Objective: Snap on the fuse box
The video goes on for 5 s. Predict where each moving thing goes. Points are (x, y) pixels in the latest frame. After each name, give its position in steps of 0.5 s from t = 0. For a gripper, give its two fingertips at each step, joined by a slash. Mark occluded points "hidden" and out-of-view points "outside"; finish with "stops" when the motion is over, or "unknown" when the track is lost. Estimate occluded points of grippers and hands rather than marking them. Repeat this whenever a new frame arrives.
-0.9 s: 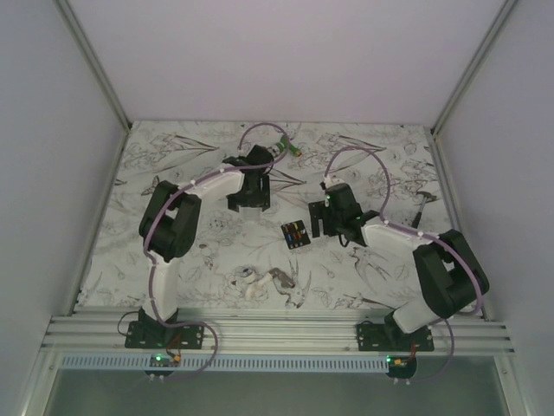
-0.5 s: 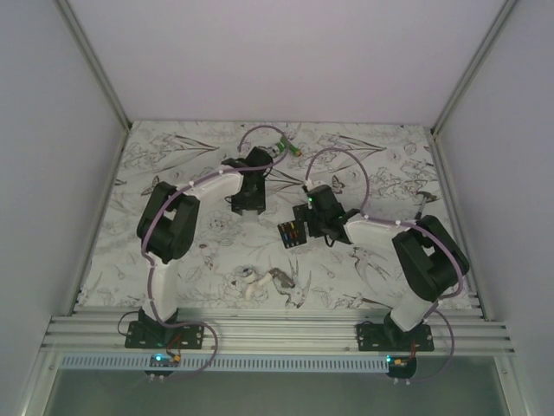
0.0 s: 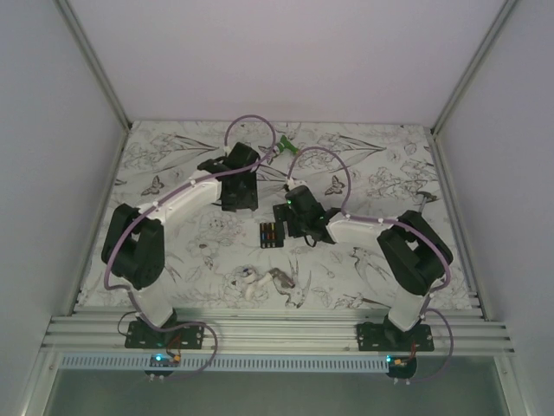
clear plastic fuse box cover: (241, 210) (259, 223) (265, 229) (269, 233) stops
left gripper: (229, 210)/(252, 209) (247, 223)/(269, 222) (254, 228)/(275, 227) (259, 231)/(279, 230) (254, 232)/(284, 231) (245, 230)/(267, 227) (249, 233)/(263, 229) (255, 235)/(263, 231) (253, 237)/(263, 231) (238, 237)/(258, 229) (206, 226)/(219, 218)
right gripper: (281, 234)/(277, 206) (311, 232)/(311, 200) (314, 234)/(314, 202) (315, 236)/(315, 204) (312, 237)/(312, 205) (292, 227)/(297, 209) (279, 225)/(285, 214) (275, 227)/(279, 218) (277, 227)/(280, 215) (289, 225)/(292, 199) (353, 219)/(361, 191)

